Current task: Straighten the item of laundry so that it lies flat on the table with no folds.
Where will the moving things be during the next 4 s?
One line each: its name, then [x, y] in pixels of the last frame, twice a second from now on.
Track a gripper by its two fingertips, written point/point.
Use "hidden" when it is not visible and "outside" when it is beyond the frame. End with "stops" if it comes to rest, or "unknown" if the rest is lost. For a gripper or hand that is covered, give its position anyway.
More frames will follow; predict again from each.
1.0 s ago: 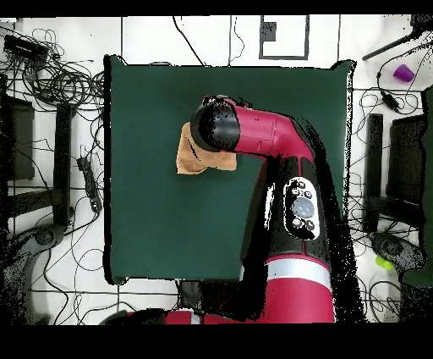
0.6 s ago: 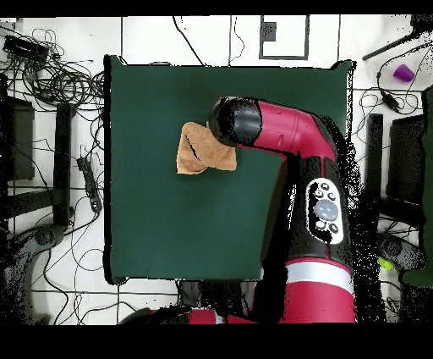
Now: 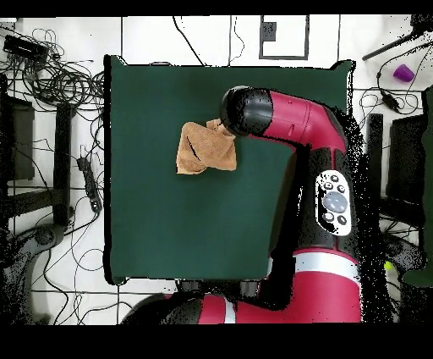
gripper: [245, 99]/[259, 103] [233, 100]/[247, 104] [222, 102]/[235, 105] [230, 109]/[243, 113] [242, 110]/[255, 114] [232, 110]/[246, 113] [215, 119]/[228, 122] [205, 112]/[219, 115] [210, 105]/[223, 108]

